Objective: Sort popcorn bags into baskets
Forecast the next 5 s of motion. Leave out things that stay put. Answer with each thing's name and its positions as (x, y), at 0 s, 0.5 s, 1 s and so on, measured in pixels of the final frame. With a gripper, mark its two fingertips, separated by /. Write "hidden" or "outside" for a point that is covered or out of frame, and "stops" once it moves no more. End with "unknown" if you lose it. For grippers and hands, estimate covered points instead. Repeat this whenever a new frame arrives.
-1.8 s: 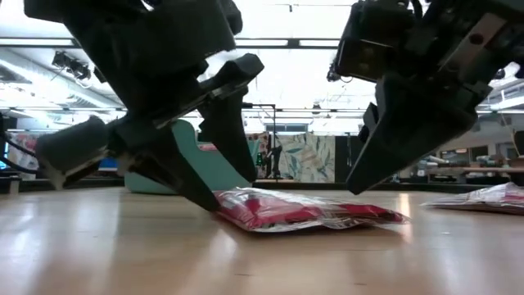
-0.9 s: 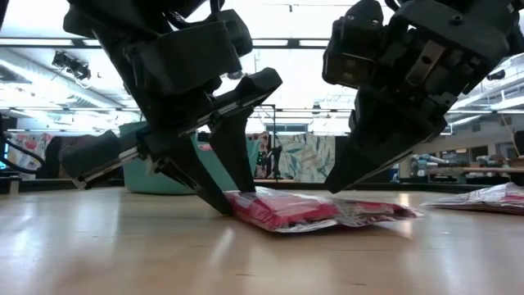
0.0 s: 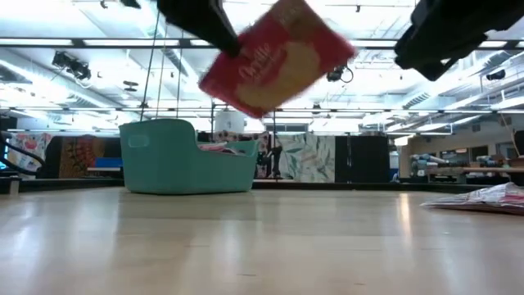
red popcorn bag: (277, 57) (210, 106) (198, 128) (198, 136) (199, 144) (199, 149) stops
red popcorn bag: (496, 199) (496, 199) (496, 199) (496, 199) (496, 199) (496, 199) (496, 199) (486, 193) (452, 163) (406, 113) (368, 72)
robot's left gripper: (240, 58)/(240, 58) (202, 90)/(202, 90) (191, 114)/(191, 114) (193, 109)/(200, 108) (233, 78)/(235, 74) (228, 78)/(226, 74) (225, 72)/(222, 68) (222, 46)/(219, 39) (229, 58)/(221, 56) (268, 63)/(253, 83) (274, 50)/(267, 77)
robot's right gripper: (396, 63)/(395, 65) (381, 90)/(380, 91) (391, 109)/(390, 110) (392, 111)/(391, 111) (399, 118)/(399, 118) outside outside/(491, 177) (490, 195)/(488, 194) (438, 140)/(438, 140) (383, 75)/(383, 75) (372, 60)/(372, 60)

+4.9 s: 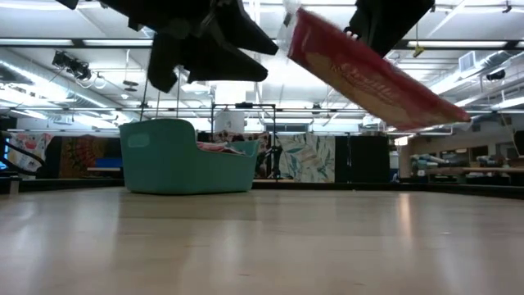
red popcorn bag: (369, 73) (364, 67) (341, 48) (338, 41) (288, 61) (224, 87) (207, 111) (192, 131) (184, 141) stops
robot's left gripper: (276, 51)/(268, 76) (277, 32)/(273, 63) (294, 11)/(278, 48) (294, 4)/(292, 10) outside/(279, 1) (225, 55)/(224, 57) (202, 96)/(201, 98) (200, 120)/(198, 123) (177, 116)/(172, 120) (162, 86)/(158, 82) (155, 62)/(151, 54)
robot's right gripper: (370, 62)/(370, 62) (368, 56)/(368, 56) (340, 41)/(340, 41) (322, 19)/(321, 20) (351, 22)/(344, 38) (357, 36)/(353, 47) (358, 41)/(354, 51) (356, 41)/(351, 51) (360, 46)/(355, 55) (369, 80)/(364, 87) (380, 81)/(375, 89)

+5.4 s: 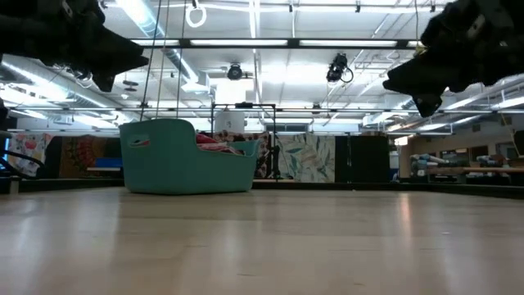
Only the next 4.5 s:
robot's left gripper: (148, 60)/(144, 51) (142, 69)/(140, 64) (135, 62)/(135, 61) (133, 56)/(133, 56) stops
robot's right gripper: (384, 78)/(380, 87) (388, 92)/(385, 99) (395, 74)/(393, 78) (394, 69)/(392, 75) stops

